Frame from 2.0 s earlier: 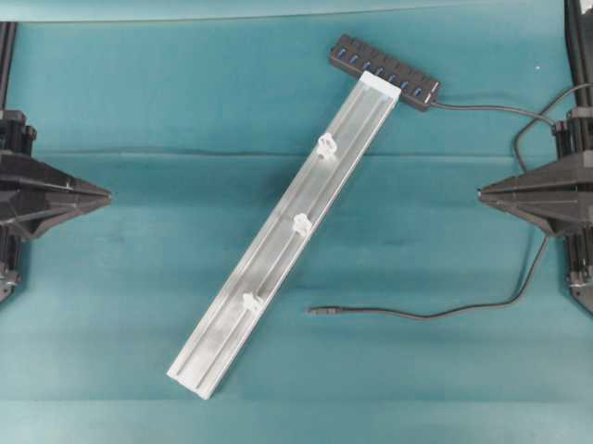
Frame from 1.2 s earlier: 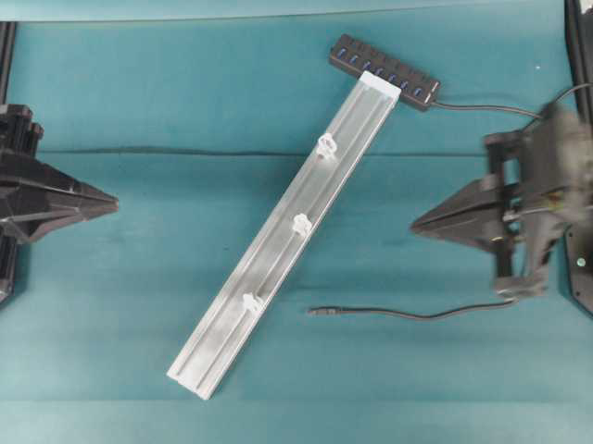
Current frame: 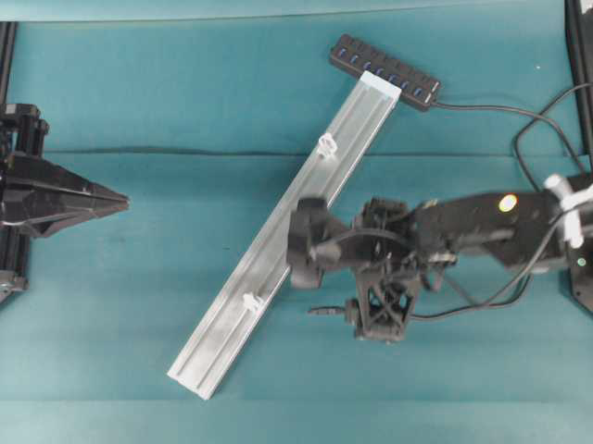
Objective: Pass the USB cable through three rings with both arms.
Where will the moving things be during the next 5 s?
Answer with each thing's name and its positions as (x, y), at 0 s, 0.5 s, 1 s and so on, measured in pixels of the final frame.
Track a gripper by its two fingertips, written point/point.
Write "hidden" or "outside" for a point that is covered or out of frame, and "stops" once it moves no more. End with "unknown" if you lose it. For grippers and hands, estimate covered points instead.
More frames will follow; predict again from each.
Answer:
black USB cable: (485, 224) (485, 224) (485, 224) (485, 227) (487, 217) (498, 175) (502, 144) (502, 138) (500, 138) (498, 138) (495, 142)
robot's left gripper: (122, 199)/(122, 200) (124, 199)/(124, 199) (128, 201)/(128, 201) (129, 203)/(129, 203) (128, 215)/(128, 215) (129, 221)/(129, 221) (126, 221)/(126, 221) (121, 221)/(121, 221) (127, 225)/(127, 225) (133, 228)/(133, 228) (136, 229)/(136, 229)
robot's right gripper: (350, 323)/(354, 263) (350, 349)/(349, 296) (351, 342)/(350, 297) (351, 328)/(351, 321) (356, 303)/(355, 295) (394, 172)/(394, 163) (408, 81)/(408, 72) (391, 85)/(388, 78) (381, 96)/(377, 90) (368, 115)/(364, 109) (357, 130)/(352, 124)

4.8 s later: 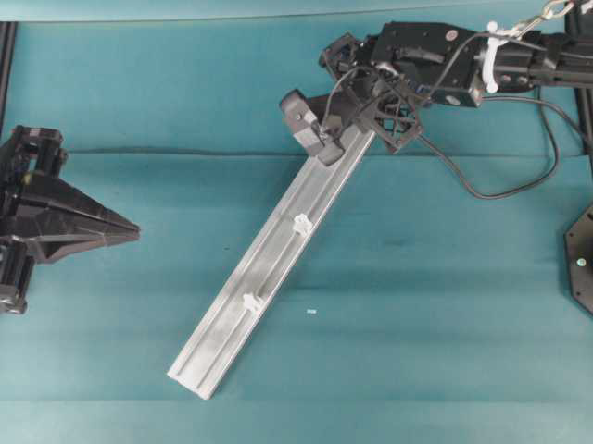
black USB cable: (497, 141) (493, 143) (490, 146) stops
robot's left gripper: (135, 228)/(135, 228) (142, 231)/(142, 231) (183, 196)/(183, 204) (212, 131)/(226, 190) (268, 131)/(286, 184) (295, 123)/(316, 171) (321, 123)/(340, 166) (328, 144)/(338, 168) (329, 139)/(341, 167) (335, 145)/(339, 156) (335, 149)/(337, 154)
robot's right gripper: (358, 125)/(354, 120) (349, 141)/(344, 135) (341, 148)/(337, 142) (344, 143)/(340, 137) (338, 149)/(335, 143) stops

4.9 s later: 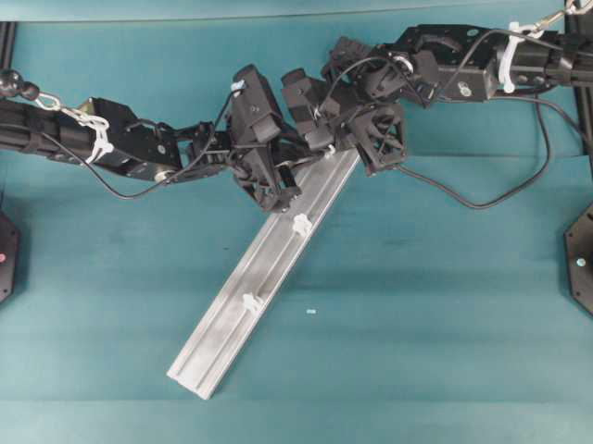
black USB cable: (487, 148) (485, 147) (482, 145) (477, 140) (474, 137) (473, 137) (471, 135) (469, 131) (466, 128) (462, 126) (458, 125)
robot's left gripper: (335, 148)/(337, 154) (331, 155)/(333, 160) (312, 171)/(315, 177) (309, 180)/(312, 185) (309, 179)/(311, 185) (303, 181)/(307, 191) (269, 182)/(287, 228) (206, 183)/(221, 234) (163, 170)/(174, 224) (156, 165)/(165, 220) (153, 167)/(162, 222)
robot's right gripper: (336, 151)/(334, 144) (338, 158)/(332, 140) (353, 170)/(345, 120) (319, 192)/(303, 139) (314, 172)/(311, 162) (314, 172)/(311, 163) (326, 164)/(322, 157) (334, 174)/(328, 168) (337, 188)/(331, 183) (335, 200)/(329, 195) (323, 220)/(317, 214)

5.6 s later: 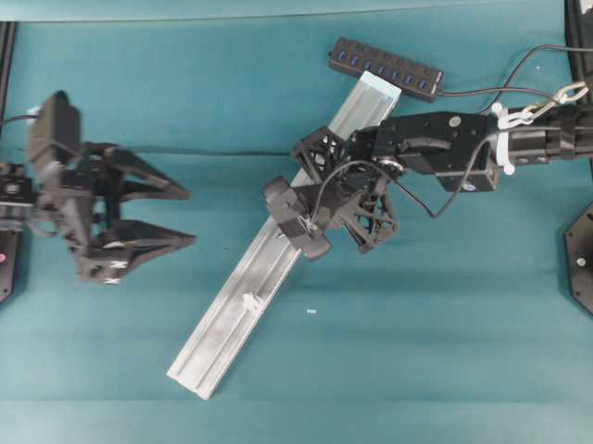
black USB cable: (454, 125) (453, 125) (452, 125) (452, 125) (452, 125) (452, 125) (451, 125) (447, 127) (439, 131) (431, 135) (426, 137)
robot's left gripper: (200, 190)/(204, 245) (250, 192)/(263, 241) (283, 207)/(297, 255) (293, 211)/(307, 258) (297, 209)/(310, 255) (299, 230)/(301, 238) (301, 230)/(303, 238) (299, 236)/(301, 242) (280, 253)/(283, 258) (276, 280)/(279, 285) (262, 282)/(264, 287)
robot's right gripper: (320, 221)/(315, 215) (318, 224)/(314, 217) (314, 226)/(309, 219) (314, 225)/(310, 218) (313, 226)/(308, 219) (312, 226)/(308, 218) (313, 228)/(309, 220) (325, 266)/(303, 213) (328, 250)/(312, 195) (315, 258)/(293, 204) (297, 274)/(272, 228)

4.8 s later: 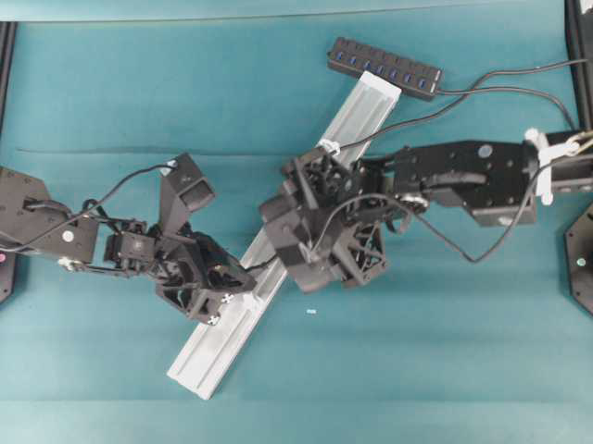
black USB cable: (426, 137) (425, 137) (424, 138) (424, 137) (424, 136) (424, 137) (422, 141) (419, 141) (417, 141) stops
robot's left gripper: (263, 283)/(265, 287) (262, 282)/(264, 287) (261, 282)/(264, 287) (252, 268)/(263, 285) (214, 261)/(233, 298) (160, 245)/(173, 283) (153, 241)/(162, 282) (153, 241)/(163, 282) (153, 242)/(162, 282) (185, 277)/(191, 321) (229, 299)/(240, 343)
robot's right gripper: (304, 269)/(276, 216) (289, 280)/(265, 239) (277, 264)/(273, 257) (275, 253)/(271, 246) (283, 251)/(278, 246) (295, 254)/(289, 249) (285, 268)/(280, 264) (275, 276)/(269, 272) (266, 296)/(261, 292) (263, 304)/(259, 298) (264, 301)/(259, 295)

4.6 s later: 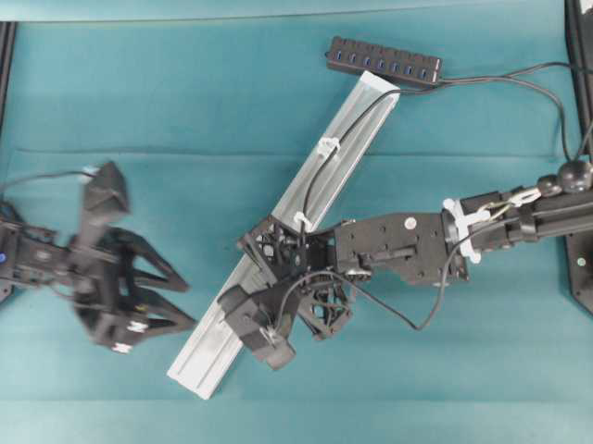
black USB cable: (413, 142) (413, 142) (413, 142) (413, 142) (413, 142) (413, 142) (410, 146) (406, 150) (402, 153) (400, 154) (398, 156)
robot's left gripper: (195, 286)/(203, 330) (234, 301)/(246, 344) (249, 306)/(261, 351) (259, 321)/(261, 330) (257, 321)/(260, 330) (255, 324)/(257, 332) (240, 329)/(242, 334) (221, 330)/(223, 335) (214, 327)/(215, 332) (207, 324)/(209, 329) (206, 322)/(207, 328)
robot's right gripper: (263, 302)/(258, 296) (264, 301)/(259, 295) (264, 301)/(260, 295) (265, 302)/(260, 296) (265, 302)/(261, 296) (293, 316)/(261, 271) (275, 298)/(254, 244) (304, 288)/(287, 232) (299, 266)/(296, 207) (309, 265)/(317, 209) (317, 273)/(323, 216)

